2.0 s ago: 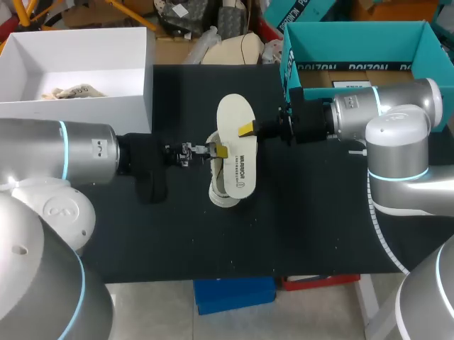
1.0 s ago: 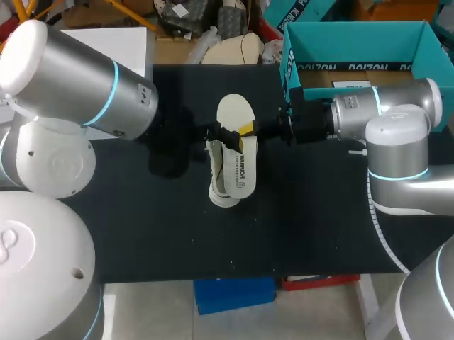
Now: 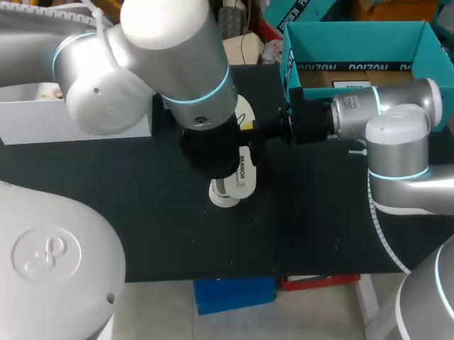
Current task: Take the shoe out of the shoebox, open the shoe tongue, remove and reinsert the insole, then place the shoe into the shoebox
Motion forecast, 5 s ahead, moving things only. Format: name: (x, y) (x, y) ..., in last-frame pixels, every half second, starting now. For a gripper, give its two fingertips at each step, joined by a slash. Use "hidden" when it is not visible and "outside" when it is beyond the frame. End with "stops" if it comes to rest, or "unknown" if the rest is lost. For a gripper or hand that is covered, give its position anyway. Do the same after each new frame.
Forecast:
robot's left gripper: (254, 163)/(212, 169) (259, 158)/(217, 161) (256, 126)/(216, 129) (253, 93)/(215, 97) (258, 89)/(220, 94) (253, 117)/(212, 120) (251, 156)/(209, 161) (230, 154)/(191, 167) (219, 154)/(185, 172) (211, 155)/(184, 177) (202, 152)/(187, 177)

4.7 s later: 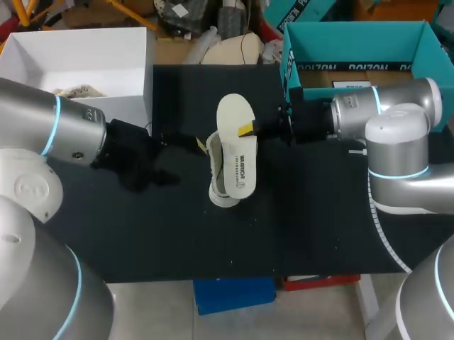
white insole with blue underside: (237, 145) (237, 145) (237, 145) (237, 145) (237, 145) (237, 146) (224, 161) (207, 177) (199, 185) (197, 190) (195, 192)
robot's left gripper: (206, 153)/(183, 178) (201, 152)/(190, 178) (197, 155)/(195, 181) (217, 149)/(218, 170) (238, 145)/(239, 154) (243, 146)/(243, 147) (231, 160)/(231, 161) (211, 182)/(210, 184) (201, 185)/(201, 186) (203, 190)/(202, 192) (196, 193)/(195, 195)
robot's right gripper: (237, 134)/(238, 134) (237, 134)/(238, 134) (237, 134)/(238, 134) (237, 134)/(238, 134) (237, 134)/(238, 134) (238, 134)/(238, 135) (243, 135)/(254, 147) (256, 147)/(278, 156) (256, 145)/(283, 152) (257, 156)/(286, 156) (268, 175)/(300, 176)

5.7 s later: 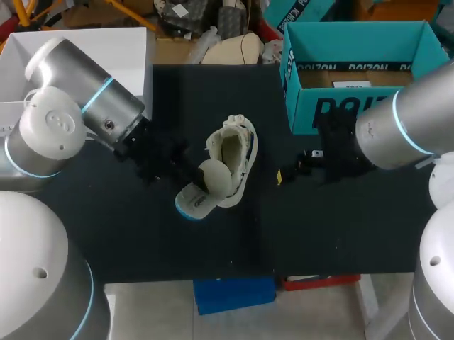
white insole with blue underside: (204, 189) (215, 182) (223, 174) (228, 167) (228, 170) (228, 169) (228, 165) (231, 163) stops
robot's left gripper: (210, 192)/(208, 194) (219, 186)/(217, 187) (227, 178)/(225, 180) (233, 168)/(232, 169) (239, 165)/(224, 180) (223, 181)/(212, 191) (219, 180)/(218, 181) (226, 174)/(224, 175) (229, 175)/(227, 176) (236, 180)/(231, 183) (243, 157)/(218, 172)

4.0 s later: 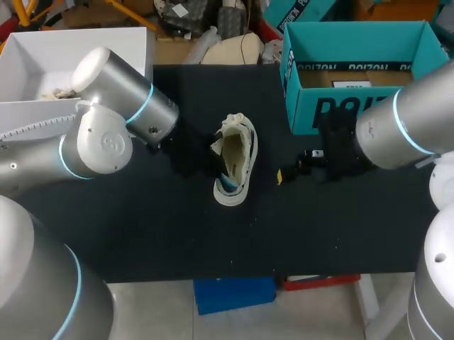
robot's left gripper: (229, 175)/(227, 176) (236, 180)/(231, 183) (243, 157)/(218, 172) (228, 174)/(223, 175) (226, 181)/(226, 181) (235, 178)/(235, 178) (224, 134)/(224, 134) (228, 109)/(228, 109) (235, 137)/(235, 137) (232, 147)/(232, 147) (224, 124)/(208, 133)

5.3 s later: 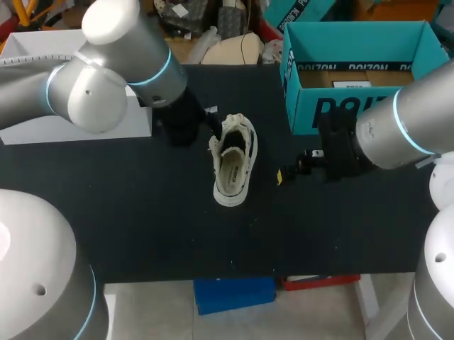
white insole with blue underside: (233, 164) (233, 164) (233, 164) (233, 163) (233, 138) (211, 80) hidden hidden hidden hidden hidden
white and black sneaker: (234, 159) (234, 159) (234, 159) (235, 158) (232, 131) (207, 77) (150, 44) (77, 25) (65, 27) (65, 30) (70, 36)
robot's left gripper: (220, 138)/(194, 145) (217, 155)/(197, 157) (225, 166)/(211, 166) (221, 164)/(219, 164) (222, 137)/(221, 137) (204, 78)/(202, 79) (140, 49)/(139, 51) (81, 39)/(81, 41) (70, 37)/(69, 39) (69, 42)/(69, 43) (75, 44)/(75, 45)

